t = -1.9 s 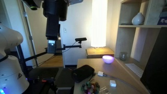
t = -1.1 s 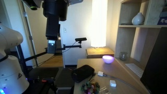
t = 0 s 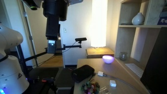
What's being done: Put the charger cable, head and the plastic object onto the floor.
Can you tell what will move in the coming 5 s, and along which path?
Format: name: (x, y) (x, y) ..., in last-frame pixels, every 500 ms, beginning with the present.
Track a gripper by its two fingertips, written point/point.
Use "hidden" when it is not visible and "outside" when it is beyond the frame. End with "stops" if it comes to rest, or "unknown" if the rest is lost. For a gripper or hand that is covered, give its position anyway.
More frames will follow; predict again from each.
gripper: (52, 53)/(54, 49) (52, 53)/(54, 49) (52, 53)/(54, 49) (52, 53)/(54, 49) (65, 50)/(61, 46) (83, 36)/(74, 35) (98, 43)/(87, 40) (105, 79)/(93, 66) outside/(84, 84) outside/(81, 80) outside/(79, 81)

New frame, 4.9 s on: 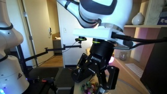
gripper: outside/(79, 81) outside/(80, 84) outside outside outside outside outside outside outside outside outside

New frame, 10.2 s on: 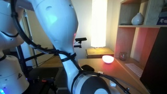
gripper: outside outside outside outside outside outside/(80, 88) (99, 90)/(83, 84) outside/(81, 92) (108, 89)/(95, 88) (111, 78)/(101, 81) (112, 76)/(102, 79)

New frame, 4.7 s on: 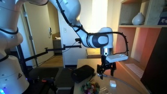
gripper: (111, 76)/(102, 79) (110, 78)/(100, 81) (107, 86)/(97, 88) (109, 83)/(102, 86) (110, 78)/(105, 83) (112, 76)/(109, 81) (113, 78)/(110, 84) (113, 80)/(110, 86) (113, 79)/(110, 84) (113, 81)/(110, 86) (113, 82)/(111, 87)

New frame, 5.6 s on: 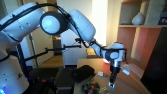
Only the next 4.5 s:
white charger head: (112, 84) (112, 83) (112, 88) hidden hidden hidden hidden (94, 82) (91, 77) (89, 71)
gripper: (113, 83)/(112, 86) (114, 82)/(112, 85) (112, 85)/(110, 88) outside outside outside (99, 92)/outside (95, 82)/(94, 84) (94, 76)/(94, 78) (90, 69)/(90, 72)

